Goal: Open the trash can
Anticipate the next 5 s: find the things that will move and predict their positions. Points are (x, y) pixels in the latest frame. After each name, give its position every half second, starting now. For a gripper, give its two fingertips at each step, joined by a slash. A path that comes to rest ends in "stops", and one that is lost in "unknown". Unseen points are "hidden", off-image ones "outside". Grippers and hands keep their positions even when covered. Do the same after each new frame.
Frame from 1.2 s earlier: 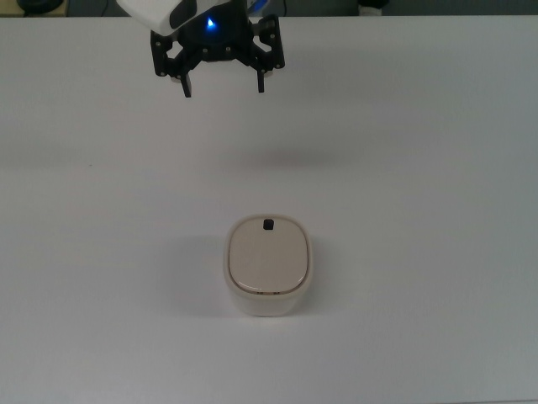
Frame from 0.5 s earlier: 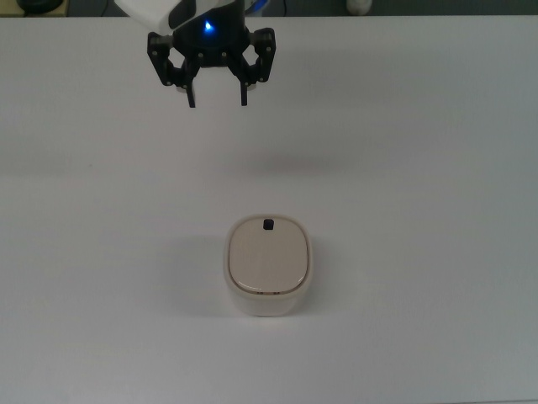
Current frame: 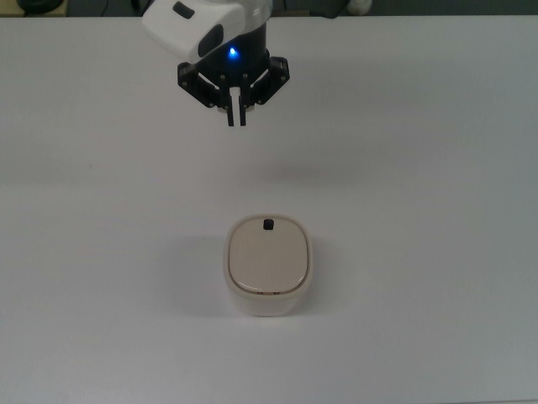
beige trash can lid: (268, 255) (268, 255) (268, 255) (268, 255) (268, 255) (268, 255) (268, 255) (268, 257) (269, 272) stops
gripper: (229, 123)/(242, 122) (255, 173)/(255, 173) (276, 207)/(277, 207) (272, 225)/(273, 225) (269, 235)/(270, 235) (269, 236)/(270, 236) (269, 236)/(270, 236) (266, 215)/(266, 215) (249, 184)/(264, 184) (219, 137)/(270, 140) (187, 86)/(253, 89)

